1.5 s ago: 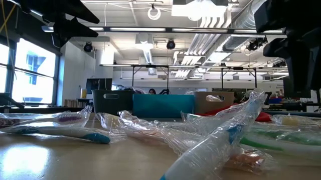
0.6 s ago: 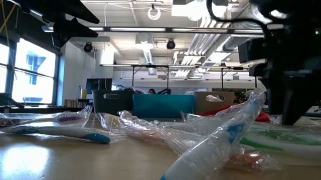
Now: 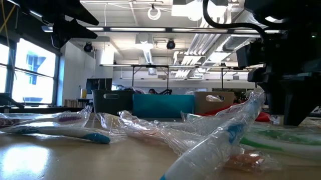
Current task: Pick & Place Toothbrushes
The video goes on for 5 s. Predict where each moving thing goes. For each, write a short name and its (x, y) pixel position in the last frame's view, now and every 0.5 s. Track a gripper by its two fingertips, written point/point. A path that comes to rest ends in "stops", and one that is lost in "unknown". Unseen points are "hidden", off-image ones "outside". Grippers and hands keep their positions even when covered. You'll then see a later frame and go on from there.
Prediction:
wrapped pale toothbrush: (311, 123) (311, 123) (312, 123) (278, 93) (244, 63) (218, 47) (213, 54) (215, 63) (215, 78) (215, 88) (215, 94)
robot's left gripper: (98, 35)/(99, 23) (98, 35)/(99, 23) (98, 35)/(99, 23) (98, 35)/(99, 23) (98, 35)/(99, 23) (98, 35)/(100, 22) (98, 35)/(100, 22) (99, 36)/(102, 25) (99, 36)/(103, 25) (99, 37)/(102, 26) (97, 40)/(100, 30)
robot's right gripper: (290, 131)/(278, 127) (288, 131)/(283, 129) (284, 126)/(281, 125) (252, 76)/(251, 78) (210, 32)/(211, 34) (197, 22)/(199, 23) (199, 32)/(200, 32) (204, 42)/(205, 42) (202, 63)/(203, 63) (202, 74)/(203, 75) (201, 80)/(203, 81)

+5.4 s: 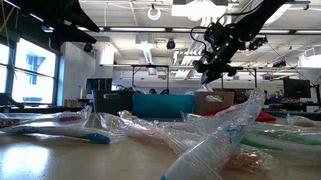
robot's right gripper: (202, 84)/(204, 84) (200, 84)/(205, 84) (195, 72)/(201, 74) (189, 43)/(191, 47) (188, 27)/(189, 30) (206, 36)/(206, 37) (226, 43)/(226, 43) (250, 56)/(250, 56) (256, 63)/(256, 63) (269, 81)/(269, 81) (291, 98)/(289, 99)

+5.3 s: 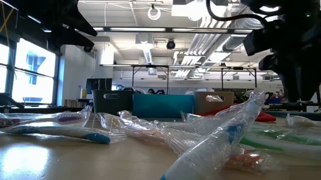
wrapped orange toothbrush: (316, 123) (316, 123) (317, 124) (315, 122) (309, 118) (304, 113) (282, 77) (228, 42) (215, 31) (202, 57) (195, 76)
robot's right gripper: (304, 100)/(294, 101) (310, 121)/(300, 119) (302, 129)/(295, 127) (298, 129)/(293, 128) (295, 128)/(293, 128) (273, 111)/(272, 111) (234, 71)/(234, 72) (196, 28)/(196, 28) (195, 11)/(195, 11) (184, 37)/(184, 37) (182, 62)/(182, 62)

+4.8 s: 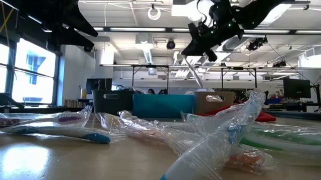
wrapped orange toothbrush: (194, 73) (197, 81) (200, 88) (203, 96) (200, 97) stops
robot's left gripper: (95, 44)/(99, 34) (95, 45)/(98, 35) (95, 45)/(98, 35) (95, 45)/(98, 35) (95, 45)/(98, 35) (94, 45)/(98, 35) (94, 46)/(97, 36) (94, 46)/(98, 36) (98, 39)/(102, 29) (100, 35)/(105, 24) (105, 10)/outside
robot's right gripper: (183, 54)/(183, 54) (182, 70)/(183, 70) (188, 78)/(189, 78) (192, 83)/(193, 84) (189, 81)/(194, 83) (190, 69)/(195, 72) (185, 46)/(188, 51) (176, 30)/(178, 37) (170, 13)/(171, 20) (171, 21)/(173, 26) (176, 31)/(180, 35)

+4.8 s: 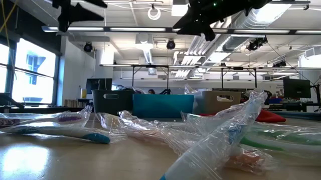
robot's left gripper: (105, 18)/(108, 6) (99, 13)/outside (85, 19)/(83, 4) outside outside outside outside outside outside outside outside
robot's right gripper: (174, 28)/(177, 32) (174, 29)/(177, 34) (173, 26)/(176, 32) (176, 31)/(179, 35) (176, 34)/(180, 38) (177, 36)/(181, 40) (177, 37)/(181, 41) (178, 39)/(181, 43) (178, 39)/(182, 43) (178, 39)/(182, 43) (179, 42)/(183, 46)

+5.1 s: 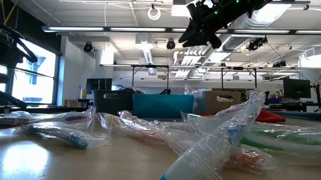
wrapped green toothbrush: (7, 116) (10, 108) (37, 96) (71, 82) (103, 70) (130, 58) (149, 64) (156, 73) (163, 84) stops
robot's left gripper: outside outside (26, 93)/(26, 93) (84, 73)/(84, 73) (119, 68)/(120, 68) (136, 54)/(136, 54) (151, 63)/(151, 63) (158, 71)/(158, 71) (160, 86)/(161, 86) (160, 87)/(160, 87) (159, 89)/(159, 89)
robot's right gripper: (179, 42)/(183, 46) (179, 42)/(183, 46) (179, 42)/(183, 46) (182, 46)/(185, 49) (185, 43)/(186, 45) (197, 31)/(198, 31) (207, 37)/(207, 37) (208, 38)/(208, 38) (208, 40)/(208, 40) (211, 43)/(211, 43) (208, 39)/(209, 39)

